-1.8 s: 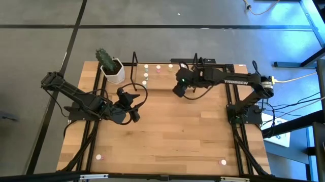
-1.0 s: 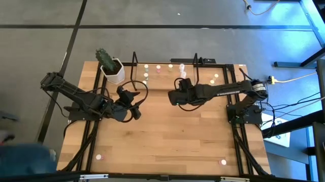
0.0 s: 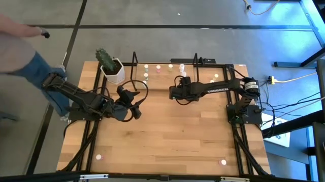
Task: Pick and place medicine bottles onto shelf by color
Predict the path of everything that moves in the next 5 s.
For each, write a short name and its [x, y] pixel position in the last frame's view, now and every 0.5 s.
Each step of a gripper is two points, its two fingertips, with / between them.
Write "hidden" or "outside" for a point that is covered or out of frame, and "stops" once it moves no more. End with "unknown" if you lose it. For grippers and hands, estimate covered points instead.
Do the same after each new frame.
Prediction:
robot's right gripper: [181, 87]/[186, 86] [181, 85]/[186, 85] [181, 85]/[186, 85] [182, 85]/[187, 85] [181, 85]/[186, 85] [181, 84]/[187, 84] [181, 84]/[187, 84] [180, 84]/[187, 84] [181, 80]/[188, 79] [174, 87]/[180, 82] [175, 126]/[175, 117]

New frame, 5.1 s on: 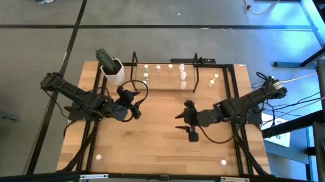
pink medicine bottle: [100, 157] [100, 157] [100, 157] [100, 157] hidden hidden [103, 167] [103, 166] hidden hidden hidden
robot's left gripper: [141, 93]/[145, 99] [141, 93]/[145, 99] [137, 127]/[135, 134] [112, 144]/[110, 151] [104, 152]/[102, 159] [100, 155]/[99, 163] [101, 154]/[100, 162] [101, 163]/[102, 169] [100, 165]/[105, 170] [102, 164]/[107, 167] [103, 163]/[108, 167]

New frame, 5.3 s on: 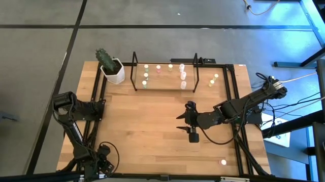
pink medicine bottle: hidden hidden [119, 152] [134, 134] [145, 119] [152, 115] [153, 117] [150, 115] [147, 112] stops
robot's left gripper: [103, 162]/[108, 166] [104, 163]/[106, 165] [117, 155]/[118, 157] [137, 132]/[139, 134] [149, 114]/[150, 117] [154, 111]/[156, 114] [158, 115]/[159, 117] [155, 112]/[156, 115] [151, 109]/[152, 111] [148, 108]/[149, 111] [148, 108]/[149, 111]
robot's right gripper: [177, 127]/[177, 119] [177, 127]/[177, 119] [176, 126]/[177, 118] [176, 126]/[177, 117] [176, 118]/[177, 110] stops

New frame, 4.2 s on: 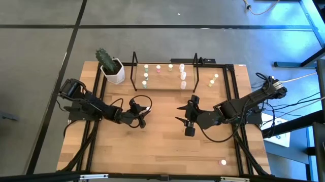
robot's left gripper: [149, 108]/[150, 111] [147, 108]/[149, 110] [149, 109]/[151, 112] [148, 108]/[151, 115] [148, 108]/[151, 117] [143, 105]/[146, 115] [144, 106]/[144, 117] [146, 108]/[147, 118] [146, 108]/[147, 117] stops

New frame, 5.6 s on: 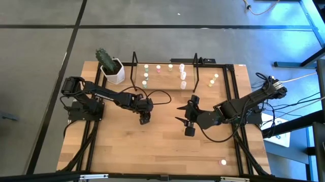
robot's left gripper: [147, 108]/[149, 114] [148, 110]/[148, 113] [147, 110]/[148, 113] [147, 100]/[148, 103] [153, 80]/[154, 83] [157, 77]/[158, 79] [159, 73]/[160, 76] stops
robot's right gripper: [176, 117]/[177, 109] [176, 117]/[177, 109] [176, 117]/[177, 109] [176, 117]/[177, 109] [175, 112]/[178, 105] [176, 102]/[181, 95] [176, 105]/[180, 98] [176, 105]/[180, 98] [177, 103]/[181, 96] [181, 94]/[186, 88] [180, 93]/[186, 87]

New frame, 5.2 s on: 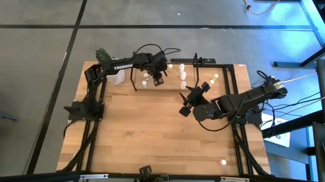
robot's left gripper: [159, 74]/[160, 76] [159, 74]/[160, 77] [159, 74]/[160, 77] [158, 74]/[160, 77] [157, 73]/[160, 77] [157, 73]/[160, 77] [156, 71]/[159, 76] [156, 67]/[159, 73] [154, 72]/[156, 78] [151, 95]/[153, 103] [142, 108]/[143, 116]
robot's right gripper: [180, 93]/[186, 87] [180, 93]/[186, 87] [180, 93]/[186, 86] [180, 93]/[186, 87] [180, 93]/[186, 87] [180, 93]/[186, 87] [180, 93]/[186, 87] [180, 93]/[186, 87] [179, 95]/[184, 89] [176, 107]/[179, 99] [180, 136]/[180, 129]

